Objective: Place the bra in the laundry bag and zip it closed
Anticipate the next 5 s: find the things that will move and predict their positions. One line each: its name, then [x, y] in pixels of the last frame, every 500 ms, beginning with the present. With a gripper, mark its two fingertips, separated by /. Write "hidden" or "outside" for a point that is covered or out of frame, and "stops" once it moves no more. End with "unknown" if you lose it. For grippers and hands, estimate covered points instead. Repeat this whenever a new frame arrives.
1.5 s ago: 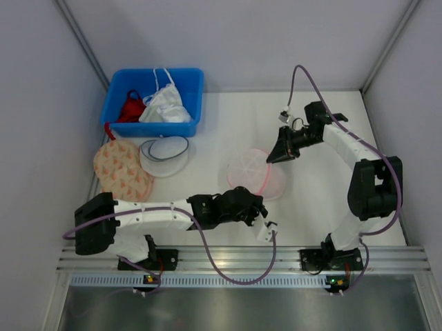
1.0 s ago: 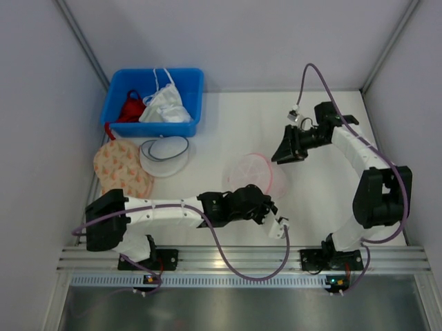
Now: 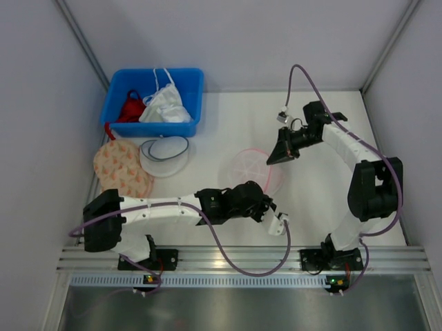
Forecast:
pink-trimmed mesh laundry bag: [253, 174] [254, 180] [255, 180] [255, 182] [256, 184] [257, 186] [255, 184] [254, 179] [255, 180] stops
robot's left gripper: [268, 198]/[268, 198] [267, 207]/[267, 207] [277, 184]/[277, 184] [278, 184]/[278, 184] [272, 199]/[272, 199] [272, 200]/[272, 200] [274, 198]/[274, 198] [270, 201]/[270, 201] [273, 200]/[273, 200] [275, 188]/[275, 188] [277, 187]/[277, 187]
robot's right gripper: [267, 163]/[267, 163] [265, 156]/[271, 159] [273, 173]/[278, 176] [272, 175]/[273, 176] [273, 163]/[273, 163] [272, 169]/[281, 173] [271, 180]/[271, 181] [270, 164]/[270, 164] [272, 151]/[281, 153] [274, 169]/[281, 174] [273, 171]/[273, 171]

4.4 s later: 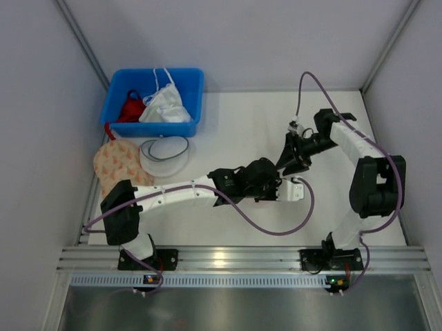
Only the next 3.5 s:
pink-trimmed mesh laundry bag: [257, 183] [258, 179] [258, 176] [263, 169] [281, 128] [323, 104] [346, 100] [361, 99]
robot's left gripper: [275, 188]/[275, 188] [277, 187]/[277, 187] [266, 194]/[266, 194] [263, 182]/[264, 199] [254, 162]/[260, 187] [238, 141]/[250, 163] [228, 139]/[242, 158] [206, 132]/[225, 142]
robot's right gripper: [275, 169]/[282, 174] [273, 171]/[273, 171] [276, 166]/[276, 166] [280, 160]/[280, 160] [300, 129]/[300, 129] [339, 114]/[339, 114] [365, 104]/[371, 111] [360, 88]/[381, 99]

